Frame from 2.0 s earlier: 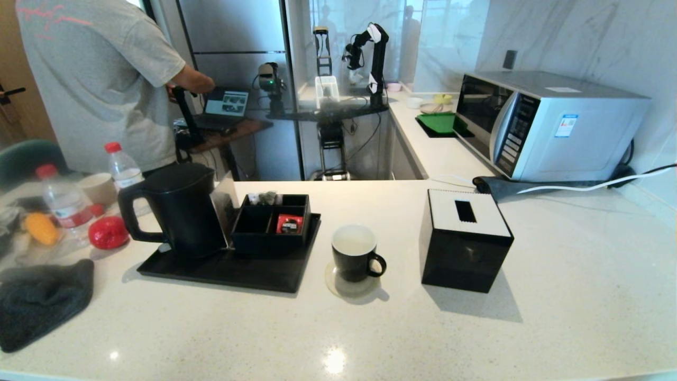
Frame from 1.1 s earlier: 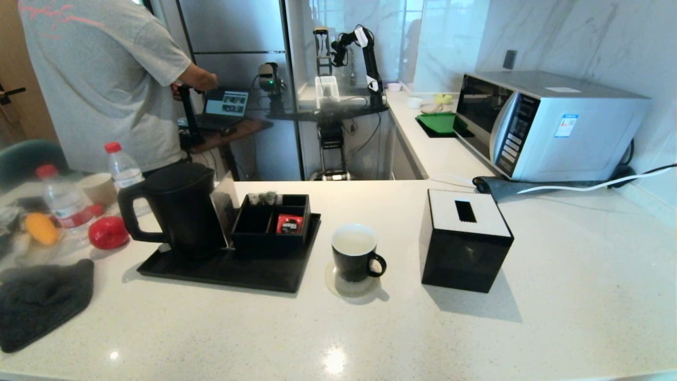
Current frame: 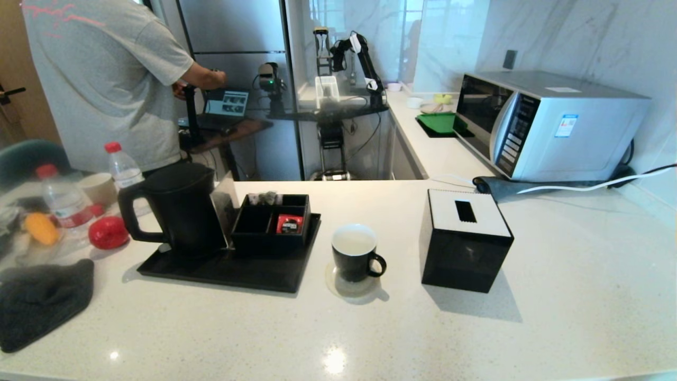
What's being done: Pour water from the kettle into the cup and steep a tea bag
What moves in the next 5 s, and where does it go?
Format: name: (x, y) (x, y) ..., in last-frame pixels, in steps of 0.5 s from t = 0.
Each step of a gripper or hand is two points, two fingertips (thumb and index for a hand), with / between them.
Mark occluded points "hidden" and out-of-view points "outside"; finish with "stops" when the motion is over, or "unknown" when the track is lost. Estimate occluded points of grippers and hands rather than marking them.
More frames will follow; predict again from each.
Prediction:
person's right hand: (218, 72)/(225, 75) (217, 71)/(224, 74) (219, 72)/(227, 74) (223, 69)/(233, 74) (231, 80)/(243, 81) (235, 89)/(246, 85) (234, 89)/(242, 83) stops
robot's left gripper: outside outside (54, 239)/(60, 237) (57, 252)/(103, 239) (73, 264)/(129, 249) (84, 250)/(141, 236) (93, 235)/(149, 222) (96, 230)/(151, 218) (94, 223)/(150, 211) (94, 220)/(149, 207) (98, 213)/(151, 200)

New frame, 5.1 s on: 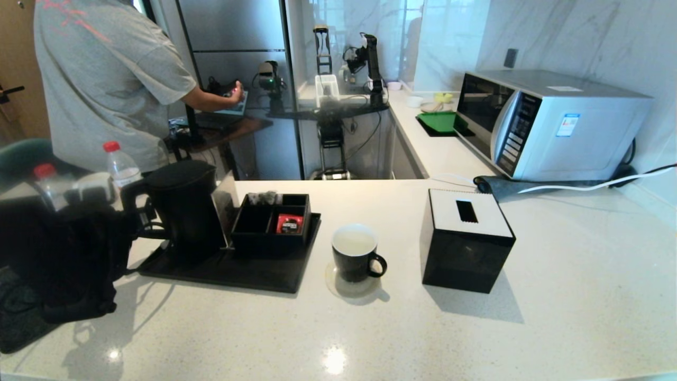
black electric kettle: (184, 207) (185, 207) (185, 206) (184, 206) (181, 206) (178, 206) (176, 206) (172, 201) (163, 197) (156, 201) (155, 208)
person's right hand: (233, 88)/(238, 81) (232, 86)/(237, 80) (227, 78)/(235, 78) (222, 72)/(232, 76) (220, 76)/(230, 77) (218, 80)/(228, 78) (219, 87)/(230, 83) (225, 92)/(236, 89) (228, 95)/(240, 93) (228, 92)/(240, 89) (226, 85)/(237, 81)
robot's left gripper: (99, 212)/(152, 200) (102, 209)/(154, 197) (97, 207)/(150, 196) (94, 204)/(148, 192) (107, 198)/(138, 192) (117, 196)/(129, 193) (116, 195)/(128, 192) (108, 186)/(121, 183) (92, 182)/(105, 179) (77, 181)/(91, 178) (69, 186)/(84, 182)

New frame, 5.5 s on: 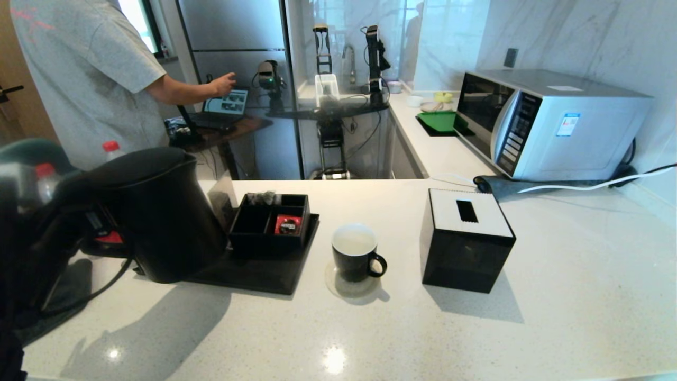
black electric kettle: (154, 214) (184, 229) (219, 232) (238, 235) (242, 237) (247, 246) (253, 250) (260, 250) (267, 251) stops
person's right hand: (223, 78)/(235, 73) (221, 74)/(231, 70) (218, 71)/(227, 66) (221, 73)/(231, 69) (228, 77)/(243, 79) (236, 79)/(247, 81) (240, 78)/(249, 81) (238, 75)/(249, 79) (237, 73)/(248, 76) stops
robot's left gripper: (75, 190)/(92, 187) (110, 195)/(127, 193) (144, 194)/(161, 193) (164, 193)/(181, 193) (162, 193)/(180, 193) (167, 197)/(185, 199) (186, 195)/(203, 198) (202, 193)/(218, 197) (208, 190)/(224, 194) stops

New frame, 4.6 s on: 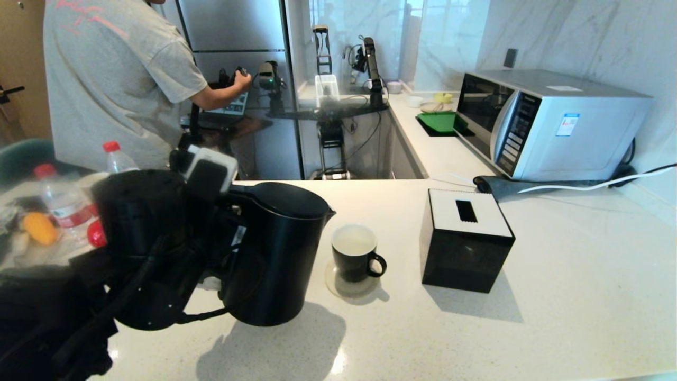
black electric kettle: (270, 251) (269, 250) (271, 249) (279, 246) (279, 253) (276, 254) (273, 255) (275, 249) (277, 241) stops
person's right hand: (238, 72)/(249, 75) (238, 69)/(247, 73) (236, 67)/(246, 70) (235, 66)/(245, 69) (226, 67)/(237, 71) (206, 69)/(217, 70) (188, 73)/(199, 76) (184, 81)/(195, 86) (190, 92)/(199, 94) (195, 98)/(202, 100) (196, 100)/(204, 102)
robot's left gripper: (210, 194)/(225, 198) (209, 193)/(225, 198) (215, 191)/(229, 196) (226, 187)/(240, 193) (231, 193)/(245, 199) (230, 192)/(243, 198) (227, 194)/(240, 201) (228, 186)/(241, 193) (232, 182)/(245, 188) (233, 177)/(246, 184) (236, 172)/(248, 180)

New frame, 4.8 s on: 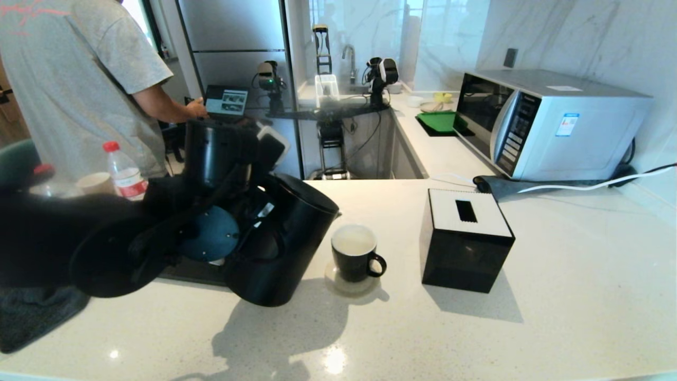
person's right hand: (197, 101)/(204, 104) (194, 98)/(203, 101) (193, 99)/(201, 103) (193, 98)/(201, 102) (191, 98)/(200, 102) (191, 97)/(202, 100) (160, 103)/(169, 105) (127, 109)/(133, 111) (131, 99)/(135, 102) (144, 85)/(147, 90) (143, 78)/(146, 84)
robot's left gripper: (235, 173)/(247, 181) (238, 172)/(250, 180) (242, 171)/(254, 180) (245, 172)/(257, 180) stops

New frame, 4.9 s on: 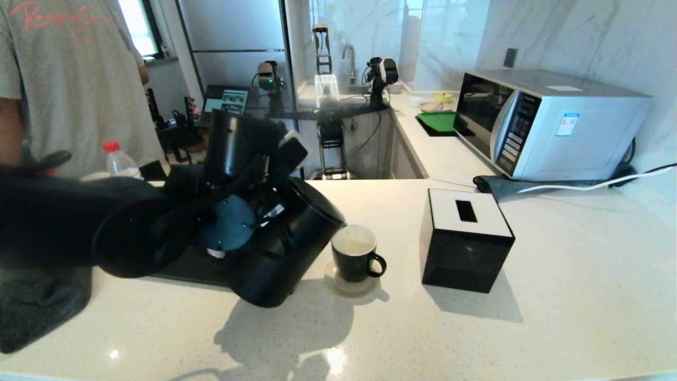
black electric kettle: (279, 238) (280, 239) (280, 240) (280, 240) (281, 240) (283, 240) (276, 232) (253, 212) (230, 193) (182, 174) (150, 159)
person's right hand: (143, 78)/(146, 84) outside outside (120, 81)/(123, 87) outside (88, 146)/(93, 152) (114, 143)/(122, 146) (152, 114)/(160, 113) (190, 85)/(198, 80) (242, 119)/(254, 114) (230, 127)/(240, 125)
robot's left gripper: (248, 170)/(258, 180) (249, 170)/(259, 180) (251, 171)/(261, 181) (251, 171)/(261, 181) (252, 170)/(262, 181) (253, 169)/(263, 179) (247, 173)/(258, 182) (220, 162)/(234, 168) (160, 141)/(178, 146) (89, 124)/(111, 126) (52, 111)/(77, 112)

